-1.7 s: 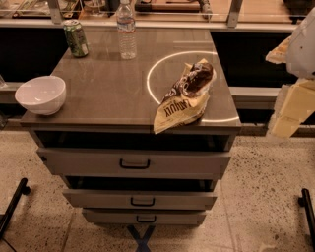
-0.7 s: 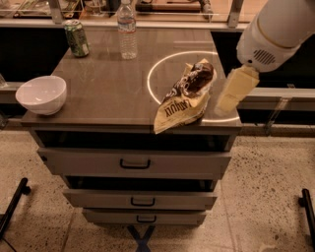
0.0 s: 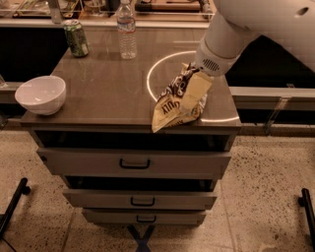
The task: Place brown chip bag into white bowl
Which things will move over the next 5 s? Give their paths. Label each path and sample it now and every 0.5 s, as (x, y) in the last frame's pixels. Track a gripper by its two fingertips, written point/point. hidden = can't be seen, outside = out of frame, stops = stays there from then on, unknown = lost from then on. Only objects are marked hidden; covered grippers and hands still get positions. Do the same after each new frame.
brown chip bag: (182, 97) (178, 97) (175, 97) (174, 97) (173, 96) (170, 72) (168, 46) (158, 34) (135, 35) (118, 30) (101, 24)
robot gripper with yellow fingers: (184, 112)/(202, 58) (176, 123)/(191, 71) (172, 125)/(182, 89) (170, 123)/(177, 105) (170, 122)/(175, 109) (167, 86)/(171, 75) (166, 53)/(168, 43) (157, 38)/(158, 28) (134, 40)/(135, 30) (121, 32)/(122, 22) (108, 23)/(109, 14)

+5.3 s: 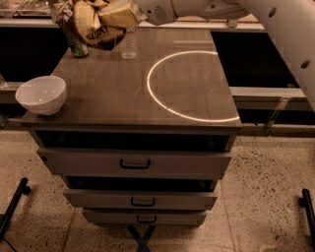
brown chip bag: (90, 21) (67, 17) (49, 19) (38, 24) (35, 34) (32, 45) (31, 68) (29, 69) (27, 72) (27, 77) (28, 77)
robot gripper with yellow fingers: (99, 18)/(100, 9) (78, 11)/(80, 3) (62, 14)/(64, 5) (50, 20)/(52, 10) (46, 33)/(47, 20) (42, 45)/(42, 29) (39, 69)/(38, 54) (37, 70)/(37, 55) (33, 74)/(33, 56) (39, 90)/(33, 30) (50, 91)/(37, 6)

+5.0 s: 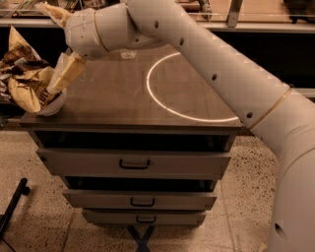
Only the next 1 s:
robot gripper with yellow fingers: (50, 91)/(37, 6) (80, 78)/(63, 0) (116, 72)/(102, 0)

